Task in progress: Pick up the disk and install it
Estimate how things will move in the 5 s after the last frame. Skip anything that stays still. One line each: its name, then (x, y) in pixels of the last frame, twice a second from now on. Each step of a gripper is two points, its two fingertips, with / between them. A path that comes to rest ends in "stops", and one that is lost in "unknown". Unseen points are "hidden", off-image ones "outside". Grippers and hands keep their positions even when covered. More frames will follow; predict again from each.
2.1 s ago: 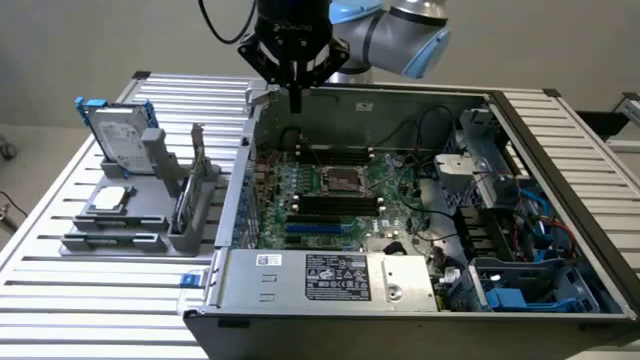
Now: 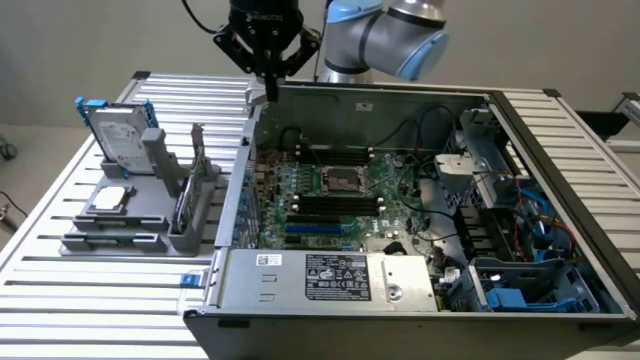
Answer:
gripper: (278, 104)/(277, 104) (262, 99)/(262, 99) (247, 96)/(246, 96) (231, 94)/(231, 94) (216, 91)/(216, 91) (201, 89)/(201, 89) (187, 87)/(186, 87) (172, 85)/(171, 85) (157, 84)/(157, 84) (143, 83)/(142, 83) (129, 82)/(128, 82)

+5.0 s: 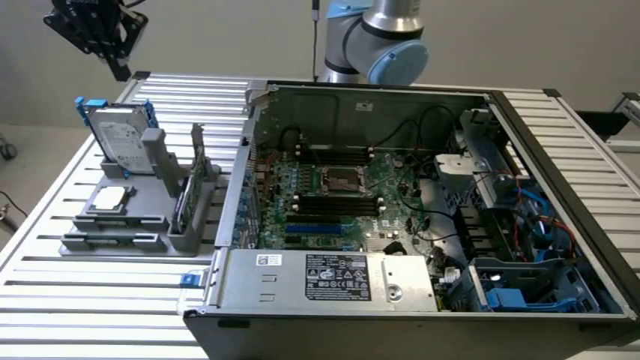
gripper: (129, 82)/(128, 82) (114, 81)/(114, 81) (100, 80)/(100, 80) (92, 80)/(91, 80) stops

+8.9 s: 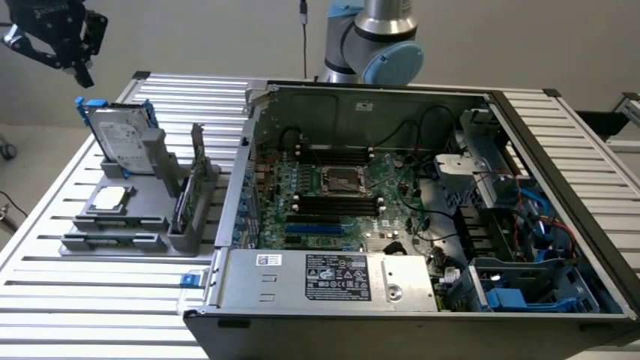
gripper: (89, 89)/(89, 89) (89, 89)/(89, 89) (90, 90)/(90, 90) (91, 91)/(91, 91) (91, 93)/(91, 93) (91, 94)/(91, 94) (92, 95)/(92, 95) (94, 96)/(94, 96) (95, 95)/(94, 95) (95, 94)/(95, 96) (97, 91)/(92, 101)

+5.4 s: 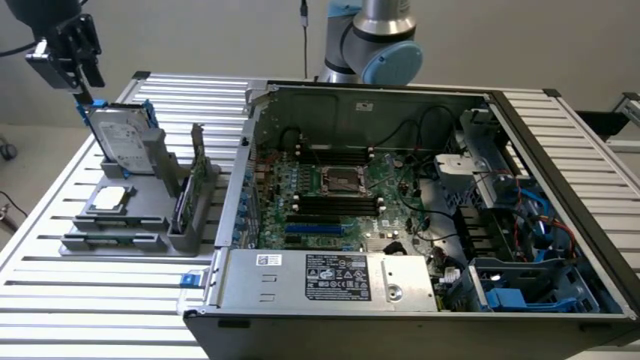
gripper: (99, 91)/(91, 106) (101, 94)/(92, 111) (102, 99)/(93, 116) (105, 103)/(95, 121) (107, 108)/(97, 125) (107, 111)/(98, 129) (109, 113)/(99, 130) (110, 114)/(101, 132) (112, 117)/(103, 134) stops

